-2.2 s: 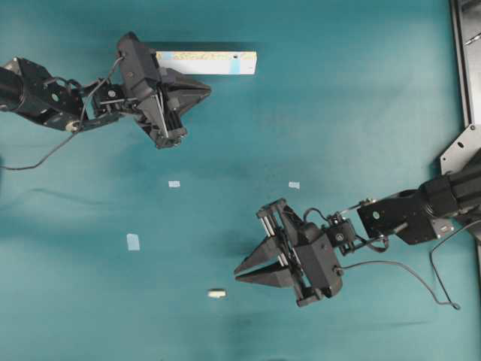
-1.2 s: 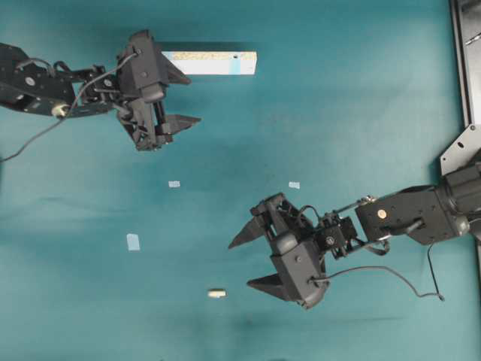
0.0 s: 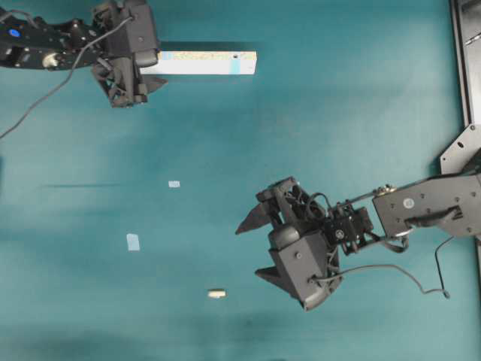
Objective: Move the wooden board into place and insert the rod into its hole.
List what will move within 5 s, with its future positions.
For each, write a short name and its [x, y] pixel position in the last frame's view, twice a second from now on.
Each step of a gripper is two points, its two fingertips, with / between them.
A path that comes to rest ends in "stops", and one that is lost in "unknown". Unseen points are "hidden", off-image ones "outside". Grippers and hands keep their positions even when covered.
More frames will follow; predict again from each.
white wooden board: [189, 63] [189, 63] [188, 61] [213, 83] [255, 119] [296, 155] [310, 166] [316, 176] [317, 182] stops
left gripper: [159, 44]/[168, 81] [171, 44]/[180, 80] [175, 50]/[181, 74] [199, 77]/[202, 93] [236, 113]/[240, 130] [273, 148]/[276, 166] [290, 159]/[293, 176] [298, 168]/[300, 185] [300, 169]/[302, 194] [286, 165]/[288, 199] [263, 165]/[264, 201]
right gripper: [235, 233]/[255, 272] [234, 231]/[254, 271] [240, 227]/[259, 268] [250, 220]/[269, 263] [262, 212]/[281, 257] [273, 204]/[293, 252] [290, 200]/[309, 246] [298, 196]/[316, 243] [299, 194]/[317, 241] stops

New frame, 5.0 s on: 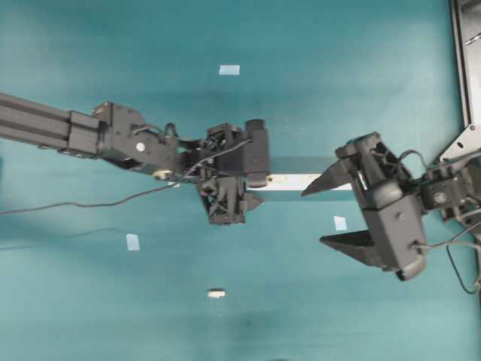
left gripper: [263, 165]/[265, 201] [262, 167]/[261, 200] [262, 166]/[260, 199] [256, 166]/[257, 198] stops
right gripper: [301, 195]/[319, 240] [269, 211]/[284, 252] [220, 236]/[229, 273] [214, 262]/[219, 295] [211, 279]/[214, 306] [212, 285]/[214, 300] [213, 288]/[214, 296] [212, 285]/[213, 292] [208, 278]/[209, 285] [204, 272]/[205, 278] [206, 241]/[208, 247]

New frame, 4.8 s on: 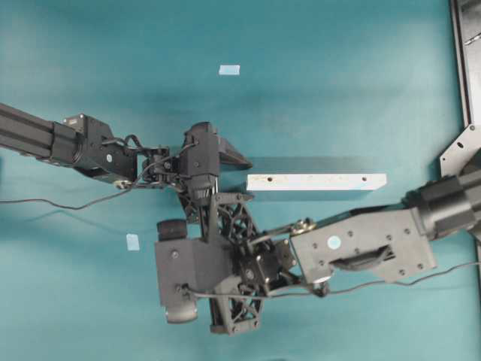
short wooden rod: hidden hidden [284, 159] [292, 152] [290, 150] [282, 154] [275, 159] [269, 164] [266, 165] [264, 169] [262, 172]
left gripper: [253, 165]/[256, 197] [254, 165]/[256, 197] [256, 164]/[258, 195] [268, 164]/[270, 190] [275, 174]/[276, 194] [272, 179]/[273, 197] [267, 177]/[269, 193] [262, 175]/[265, 190] stops
right gripper: [201, 268]/[203, 275] [225, 213]/[226, 219] [264, 172]/[265, 178] [288, 149]/[288, 156] [287, 146]/[287, 154] [278, 150]/[278, 158] [271, 155]/[271, 162] [264, 160]/[265, 167] [261, 161]/[262, 168] [260, 165]/[261, 172] [259, 169]/[259, 175]

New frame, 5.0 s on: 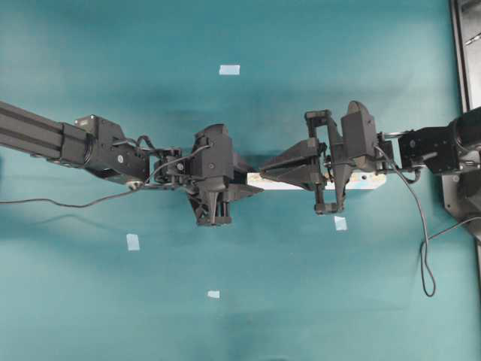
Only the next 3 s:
right gripper: [259, 169]/[259, 175] [259, 172]/[260, 179] [259, 172]/[260, 179] [263, 172]/[264, 178] [264, 173]/[265, 180] [267, 173]/[267, 180] [277, 155]/[278, 184]

